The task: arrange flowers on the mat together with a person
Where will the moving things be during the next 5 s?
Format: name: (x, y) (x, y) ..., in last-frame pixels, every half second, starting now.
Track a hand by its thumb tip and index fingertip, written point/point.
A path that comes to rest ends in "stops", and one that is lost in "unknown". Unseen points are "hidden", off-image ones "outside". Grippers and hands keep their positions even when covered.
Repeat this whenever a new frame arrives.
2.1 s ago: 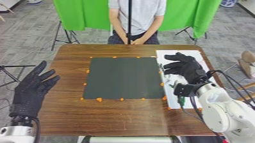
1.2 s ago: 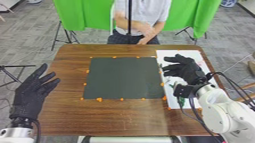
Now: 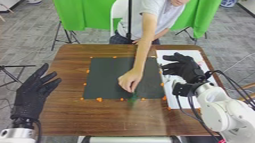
green leafy sprig: (133, 98) (102, 91) (101, 90) (101, 90) (102, 87) stops
right robot hand: (176, 54)/(163, 57) (176, 54)/(163, 57) (176, 54)/(163, 57) (176, 53)/(164, 57) (177, 53)/(165, 57) (183, 56)/(173, 59) (201, 68)/(192, 69) (206, 78)/(199, 80) (210, 87)/(206, 90) (213, 91)/(210, 96) (212, 87)/(210, 94)
human hand on the left: (133, 91)/(131, 92) (103, 85)/(100, 86) (101, 85)/(99, 86) (102, 84)/(100, 86) (115, 68)/(110, 70) (159, 26)/(162, 29) (133, 37)/(134, 42) (132, 38)/(133, 43) (131, 40)/(132, 43) stops

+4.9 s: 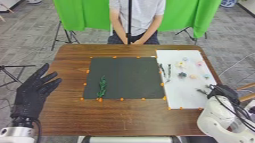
olive three-branched sprig: (208, 92) (207, 87) (192, 79) (162, 72) (131, 74) (120, 80) (115, 85) (114, 87) (115, 88) (116, 88) (118, 89)
left robot hand: (47, 64)/(57, 73) (47, 64)/(56, 73) (45, 64)/(54, 74) (45, 65)/(54, 74) (47, 62)/(56, 72) (52, 59)/(60, 69) (54, 58)/(62, 68) (56, 59)/(64, 68) (55, 60)/(63, 69) (51, 62)/(60, 71) (48, 63)/(57, 72)
right robot hand: (212, 87)/(210, 95) (211, 86)/(209, 92) (200, 81)/(198, 83) (170, 72)/(168, 75) (140, 72)/(138, 75) (128, 74)/(127, 78) (122, 77)/(120, 83) (120, 79)/(118, 85) (124, 76)/(120, 83) (132, 71)/(124, 80) (137, 70)/(126, 80)

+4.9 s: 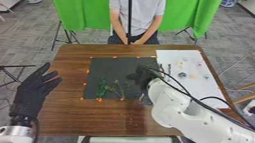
dark green forked sprig: (166, 73) (166, 73) (166, 73) (166, 73) (166, 73) (166, 73) (166, 73) (166, 73) (166, 73) (162, 75) (157, 78)
left robot hand: (48, 63)/(57, 72) (48, 62)/(56, 71) (49, 62)/(57, 71) (50, 62)/(58, 71) (46, 63)/(54, 72) (39, 65)/(48, 74) (32, 67)/(42, 75) (30, 67)/(40, 75) (30, 65)/(42, 74) (31, 66)/(42, 74) (32, 67)/(42, 75)
right robot hand: (138, 67)/(127, 77) (132, 84)/(123, 93) (126, 85)/(116, 94) (124, 83)/(115, 93) (132, 73)/(120, 82) (152, 63)/(137, 69) (175, 56)/(159, 59) (185, 52)/(169, 55) stops
human hand on the left: (130, 41)/(131, 44) (130, 41)/(131, 44) (130, 41)/(131, 44) (130, 41)/(131, 44) (130, 41)/(131, 44) (130, 41)/(131, 44) (130, 41)/(131, 44) (130, 41)/(131, 44) (130, 41)/(131, 44) (139, 53)/(138, 56) (150, 67)/(148, 70)

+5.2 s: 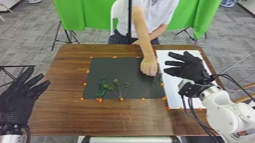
dark green forked sprig: (155, 79) (143, 88) stops
left robot hand: (32, 67)/(43, 75) (32, 67)/(42, 75) (32, 68)/(43, 76) (33, 68)/(44, 76) (35, 67)/(45, 76) (35, 67)/(46, 76) (35, 66)/(46, 75) (35, 64)/(46, 73) (35, 62)/(45, 71) (33, 49)/(45, 60) (30, 34)/(44, 46)
right robot hand: (186, 52)/(169, 54) (186, 53)/(169, 54) (186, 53)/(169, 54) (185, 59)/(175, 59) (189, 65)/(178, 65) (185, 70)/(177, 73) (182, 72)/(176, 74) (180, 73)/(175, 75) (178, 73)/(174, 75) (148, 73)/(145, 75) (110, 73)/(108, 76)
human hand on the left: (155, 73)/(152, 75) (141, 83)/(138, 84) (152, 56)/(148, 59) (134, 43)/(134, 47) (130, 41)/(131, 44) stops

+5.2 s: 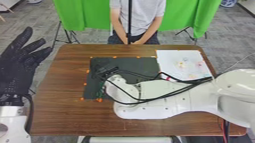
left robot hand: (29, 28)/(44, 41) (35, 29)/(49, 42) (41, 31)/(53, 43) (37, 39)/(49, 50) (27, 52)/(39, 62) (24, 64)/(36, 73) (25, 65)/(37, 73) (27, 66)/(39, 74) stops
right robot hand: (95, 73)/(93, 77) (95, 75)/(93, 80) (95, 78)/(94, 83) (99, 68)/(93, 75) (106, 50)/(93, 61) (134, 39)/(121, 45) (155, 42)/(143, 46) (165, 42)/(153, 47) (167, 42)/(154, 46) stops
human hand on the left: (130, 41)/(131, 44) (130, 41)/(131, 44) (130, 41)/(131, 44) (130, 41)/(131, 44) (130, 41)/(131, 44) (131, 38)/(132, 42) (136, 35)/(137, 39) (157, 29)/(159, 33) (184, 54)/(186, 57) (177, 74)/(176, 76) (140, 73)/(137, 74)
human hand on the right: (133, 42)/(131, 44) (133, 42)/(131, 44) (133, 42)/(131, 44) (133, 41)/(131, 44) (133, 41)/(131, 44) (134, 41)/(132, 44) (133, 41)/(131, 44) (136, 42)/(134, 44) (139, 42)/(136, 44) stops

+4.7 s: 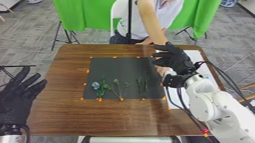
left robot hand: (27, 67)/(40, 75) (28, 67)/(40, 75) (29, 67)/(41, 76) (30, 67)/(42, 75) (31, 67)/(42, 75) (32, 67)/(43, 75) (32, 67)/(44, 75) (33, 67)/(44, 75) stops
right robot hand: (168, 43)/(155, 47) (167, 43)/(155, 47) (167, 44)/(154, 48) (167, 44)/(154, 48) (171, 43)/(160, 46) (180, 44)/(172, 46) (196, 49)/(188, 50) (206, 60)/(199, 63) (206, 72)/(202, 77) stops
human hand on the left: (165, 74)/(163, 77) (124, 72)/(120, 73) (106, 73)/(100, 75) (122, 63)/(120, 67) (155, 32)/(158, 36) (131, 40)/(132, 43) (131, 37)/(132, 42) (128, 37)/(130, 42) (130, 41)/(131, 44) stops
human hand on the right: (138, 42)/(135, 44) (138, 42)/(135, 44) (137, 42)/(135, 44) (138, 42)/(135, 44) (136, 42)/(133, 44) (133, 40)/(131, 44) (131, 37)/(129, 42) (129, 37)/(127, 41) (133, 41)/(131, 44) stops

